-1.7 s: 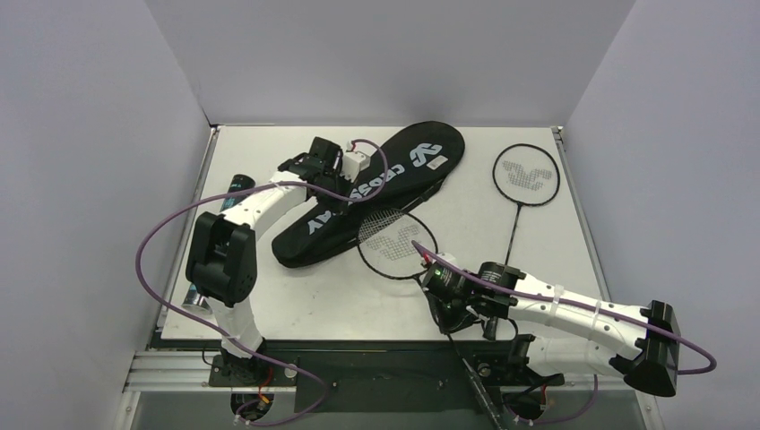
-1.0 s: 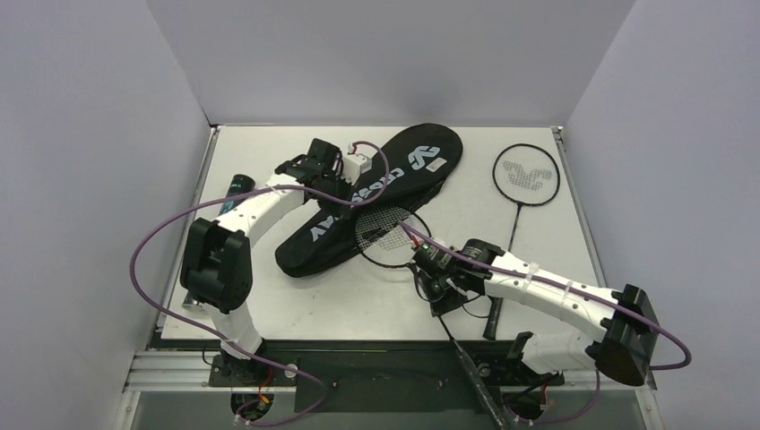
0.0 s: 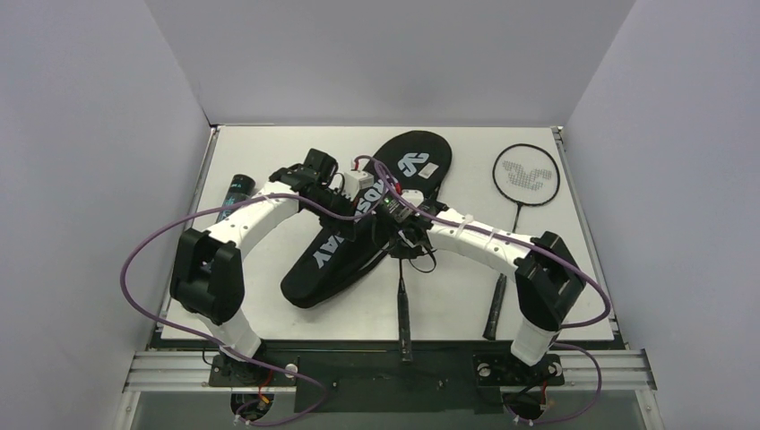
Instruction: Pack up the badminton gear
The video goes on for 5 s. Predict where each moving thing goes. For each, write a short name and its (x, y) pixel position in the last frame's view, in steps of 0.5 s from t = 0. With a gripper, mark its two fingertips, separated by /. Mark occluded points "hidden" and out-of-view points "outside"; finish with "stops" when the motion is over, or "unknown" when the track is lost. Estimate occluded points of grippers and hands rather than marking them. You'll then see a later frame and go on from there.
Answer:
black racket bag: (369, 216) (368, 219) (368, 220) (365, 220) (361, 223) (358, 227) (357, 229) (361, 229) (360, 229) (356, 227) (353, 229)
black badminton racket: (400, 253) (395, 237) (391, 226) (386, 228) (381, 235) (379, 240) (379, 240) (379, 237) (379, 239) (376, 238) (373, 240)
robot's left gripper: (355, 239)/(355, 239) (356, 242)/(356, 242) (358, 242)/(358, 242) (359, 240)/(359, 240) (357, 257)/(357, 257) (348, 248)/(357, 256) (370, 230)/(384, 246) (376, 233)/(379, 236) (377, 230)/(377, 230) (365, 221)/(365, 221) (365, 222)/(365, 222)
robot's right gripper: (399, 256)/(399, 256) (392, 239)/(392, 239) (391, 223)/(391, 223) (387, 222)/(387, 222) (384, 219)/(394, 226) (455, 214)/(469, 222) (503, 228)/(518, 239) (508, 234)/(522, 244) (509, 242)/(522, 250) (510, 251)/(514, 253) (507, 252)/(508, 252)

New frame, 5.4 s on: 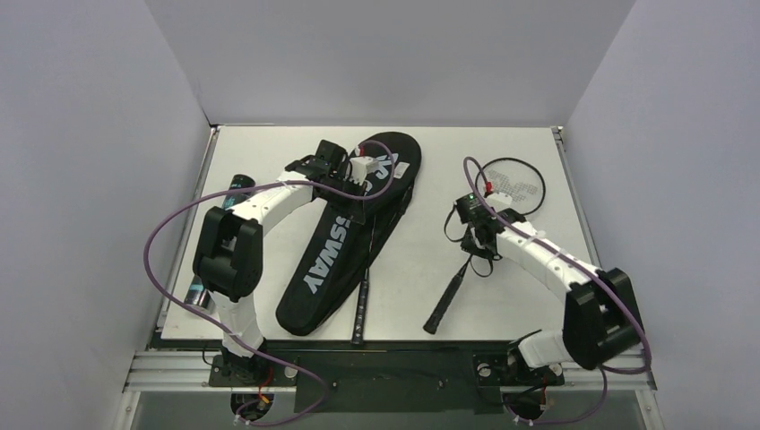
black badminton racket: (483, 241) (472, 275) (471, 279) (468, 284) (462, 290) (442, 310) (420, 314) (402, 305) (373, 286) (365, 268) (364, 268)
robot's right gripper: (475, 251)/(475, 251) (468, 291)/(468, 291) (464, 276)/(479, 279) (470, 266)/(476, 268) (464, 274)/(464, 274) (442, 322)/(443, 322) (420, 319)/(420, 319) (395, 286)/(395, 286) (371, 261)/(371, 261) (365, 255)/(374, 259) (362, 275)/(368, 277)

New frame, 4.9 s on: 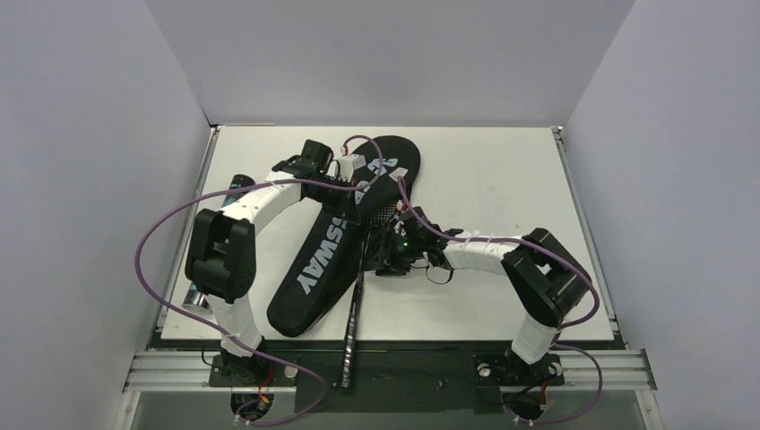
robot's left gripper: (360, 222)/(360, 222) (360, 223)/(360, 223) (360, 223)/(360, 223) (358, 230)/(358, 230) (354, 235)/(355, 236) (353, 223)/(361, 228) (375, 233)/(381, 238) (375, 236)/(375, 236) (371, 225)/(379, 232) (349, 241)/(359, 251) (329, 255)/(339, 266)
robot's right gripper: (368, 271)/(375, 273) (357, 283)/(361, 284) (355, 271)/(355, 271) (398, 222)/(404, 227) (414, 207)/(419, 213) (397, 206)/(403, 211) (399, 212)/(402, 214) (407, 222)/(411, 225) (400, 237)/(406, 241) (405, 241)/(412, 245) (404, 242)/(412, 247)

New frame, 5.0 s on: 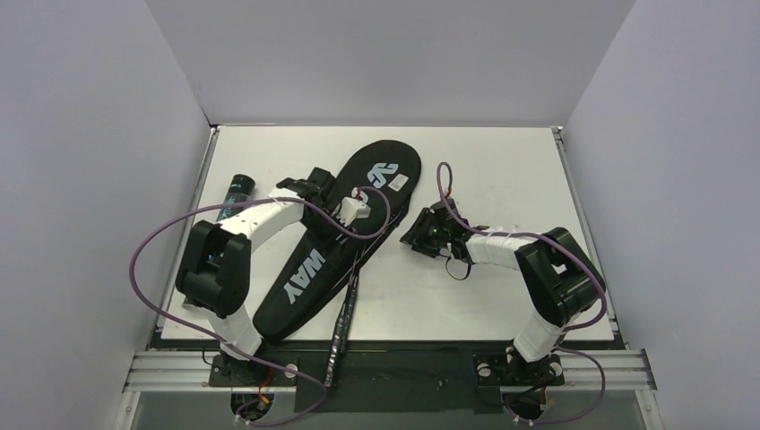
robot's left gripper: (329, 254)/(339, 266) (331, 266)/(341, 281) (335, 268)/(335, 268) (353, 261)/(353, 261) (345, 257)/(345, 257) (344, 258)/(344, 258) (344, 258)/(344, 258) (344, 260)/(344, 260) (347, 263)/(347, 263) stops
robot's right gripper: (404, 242)/(412, 247) (406, 244)/(414, 248) (409, 249)/(416, 253) (397, 259)/(404, 262) (356, 273)/(366, 272) (359, 280)/(365, 279) (361, 275)/(361, 275) (368, 256)/(368, 256) (358, 250)/(363, 250) (398, 218)/(405, 221) (391, 195)/(400, 200)

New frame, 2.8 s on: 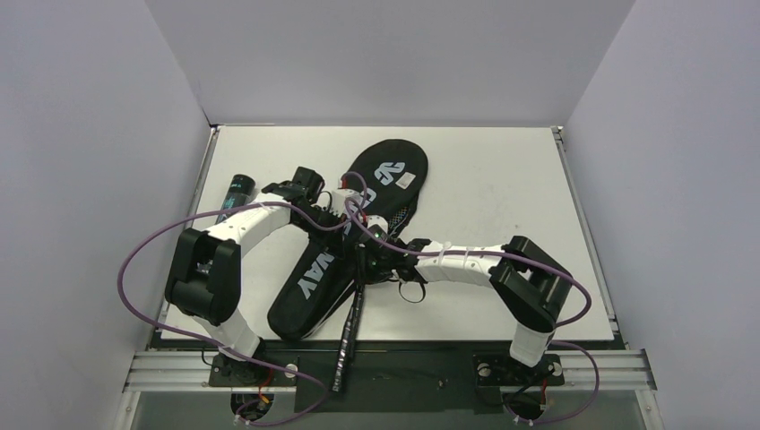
robot's left gripper: (344, 258)/(344, 258) (343, 258)/(343, 258) (345, 262)/(345, 262) (348, 263)/(348, 263) (348, 264)/(348, 264) (345, 268)/(345, 268) (343, 269)/(343, 269) (343, 270)/(343, 270) (341, 252)/(351, 262) (368, 235)/(377, 245) (370, 237)/(370, 237)
robot's right gripper: (358, 279)/(362, 278) (366, 265)/(366, 265) (359, 259)/(359, 259) (369, 243)/(378, 244) (402, 210)/(410, 215) (384, 190)/(392, 194) (390, 201)/(396, 204) (397, 209)/(399, 211) stops

